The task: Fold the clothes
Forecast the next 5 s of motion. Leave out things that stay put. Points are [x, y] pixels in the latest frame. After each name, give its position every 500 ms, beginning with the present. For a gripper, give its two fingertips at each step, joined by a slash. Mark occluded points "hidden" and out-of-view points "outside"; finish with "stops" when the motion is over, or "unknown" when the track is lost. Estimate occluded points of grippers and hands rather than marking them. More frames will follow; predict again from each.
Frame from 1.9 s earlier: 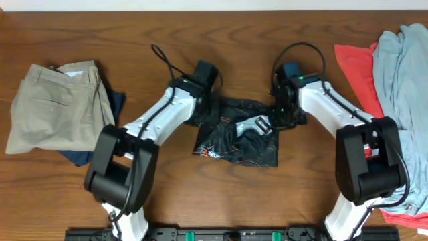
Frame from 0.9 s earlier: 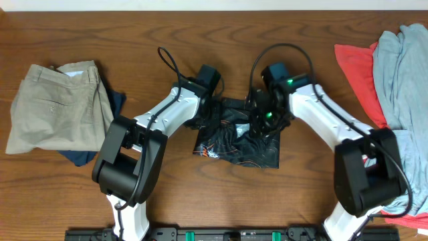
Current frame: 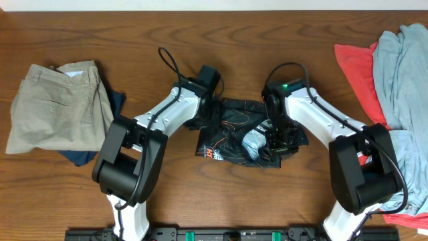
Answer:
black patterned jersey: [240, 133] [240, 133] [240, 133] [243, 132] [247, 131] [249, 130] [255, 131] [225, 110] [128, 78] [82, 90] [67, 99]
robot's left gripper: [204, 126]/[217, 126] [203, 126]/[217, 126] [203, 126]/[218, 126] [199, 125]/[219, 124] [191, 117]/[217, 115] [206, 116]/[231, 117] [231, 119]/[234, 119] [200, 100]/[201, 100] [107, 66]/[109, 65] [42, 95]/[43, 94] [18, 120]/[26, 110]
robot's right gripper: [283, 159]/[284, 159] [261, 139]/[266, 138] [272, 163]/[275, 163] [287, 154]/[291, 153] [284, 127]/[289, 126] [285, 125]/[290, 124] [285, 125]/[290, 124] [287, 124]/[291, 124] [291, 124]/[295, 124] stops

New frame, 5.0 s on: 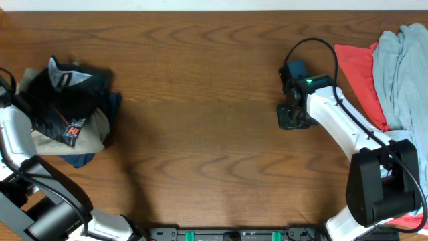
robot's left gripper: [18, 120]/[26, 110] [14, 118]/[37, 90] [99, 77]/[133, 67] [126, 121]/[160, 116] [119, 130]/[156, 127] [109, 135]/[149, 134] stops
robot's right gripper: [290, 124]/[295, 124] [268, 116]/[299, 114] [277, 92]/[306, 97] [301, 105]/[330, 114] [313, 108]/[345, 114] [318, 121]/[352, 126] [317, 125]/[351, 131] [325, 128]/[361, 134] [311, 136]/[345, 135] stops

